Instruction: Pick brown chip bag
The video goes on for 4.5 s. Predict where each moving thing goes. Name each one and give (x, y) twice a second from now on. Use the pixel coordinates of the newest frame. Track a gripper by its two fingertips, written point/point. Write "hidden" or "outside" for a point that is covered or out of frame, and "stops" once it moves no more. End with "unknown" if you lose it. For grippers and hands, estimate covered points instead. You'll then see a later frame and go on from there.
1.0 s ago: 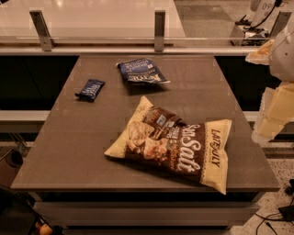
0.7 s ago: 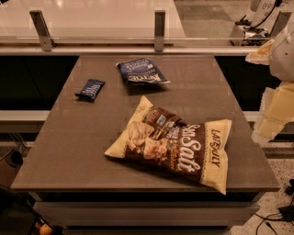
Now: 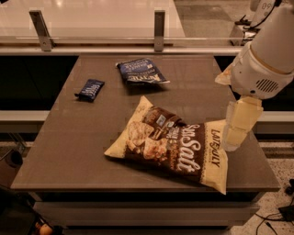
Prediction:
brown chip bag: (174, 144) (173, 144) (169, 143) (165, 141) (162, 139) (161, 137) (164, 132) (169, 119) (175, 96) (180, 83)
robot gripper: (228, 148)/(216, 81) (202, 168)/(197, 104) (182, 175)/(184, 114) (168, 173)/(174, 118) (165, 165)/(171, 122) (162, 160)/(169, 125) (167, 152)/(173, 120) (175, 137)/(180, 108) (185, 117)/(191, 86) (192, 107)/(199, 73)

